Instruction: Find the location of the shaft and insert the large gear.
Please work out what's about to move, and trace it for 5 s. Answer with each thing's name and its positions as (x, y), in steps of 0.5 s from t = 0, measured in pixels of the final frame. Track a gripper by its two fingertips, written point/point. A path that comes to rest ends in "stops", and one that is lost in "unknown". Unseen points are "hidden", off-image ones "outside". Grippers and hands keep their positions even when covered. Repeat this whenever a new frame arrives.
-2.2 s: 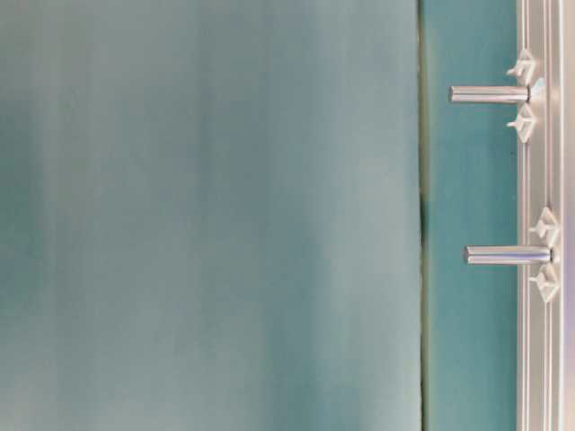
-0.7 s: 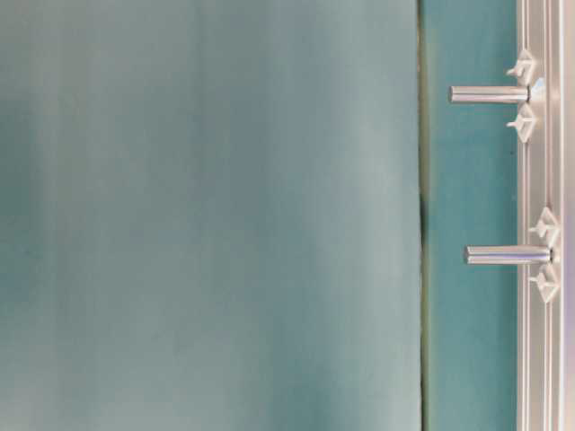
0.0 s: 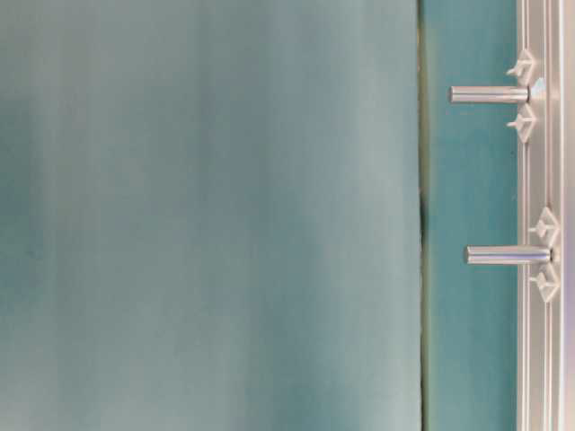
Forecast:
robot's left gripper: outside outside (445, 385)/(447, 388) (514, 367)/(517, 370) outside outside outside outside outside outside outside

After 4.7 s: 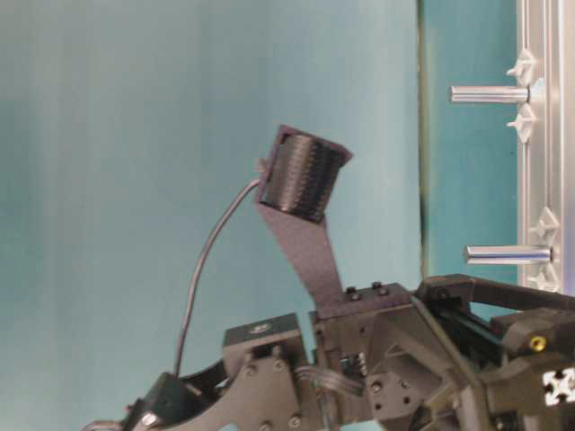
large blue gear: hidden hidden hidden hidden hidden hidden hidden (571, 346) (511, 329) (407, 285) (366, 251)
robot's left gripper: outside outside outside outside outside outside outside outside (475, 312)/(526, 337) (376, 270)/(403, 289) (317, 237)/(330, 250)

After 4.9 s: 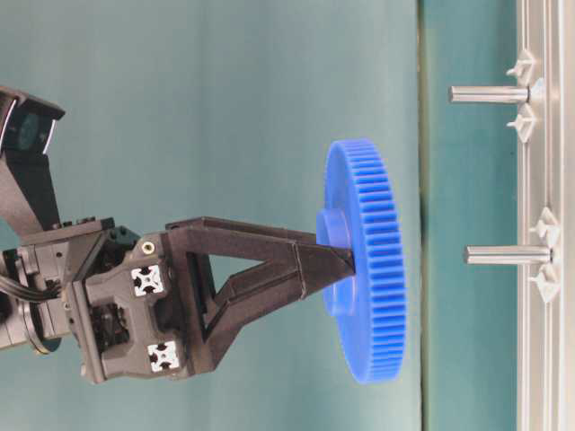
large blue gear: (364, 261) (372, 211) (383, 159) (403, 114) (420, 89) (436, 87) (451, 90) stops
robot's left gripper: (319, 238)/(332, 252) (317, 233)/(331, 249) (333, 147)/(354, 153) (350, 105)/(375, 106) (371, 78)/(397, 77) (378, 76)/(405, 73) (413, 79)/(445, 76) (409, 88)/(441, 85) (407, 97)/(437, 94) stops

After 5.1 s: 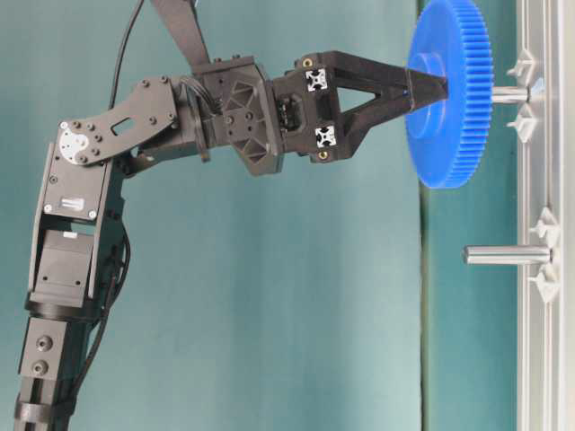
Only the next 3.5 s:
large blue gear: (449, 92) (450, 92) (451, 92) (478, 92) (506, 92) (510, 92) stops
robot's left gripper: (409, 98)/(438, 94) (406, 100)/(440, 94) (397, 99)/(431, 93) (368, 93)/(398, 86) (364, 88)/(393, 80) (366, 82)/(397, 72) (365, 83)/(396, 70) (354, 77)/(383, 63)

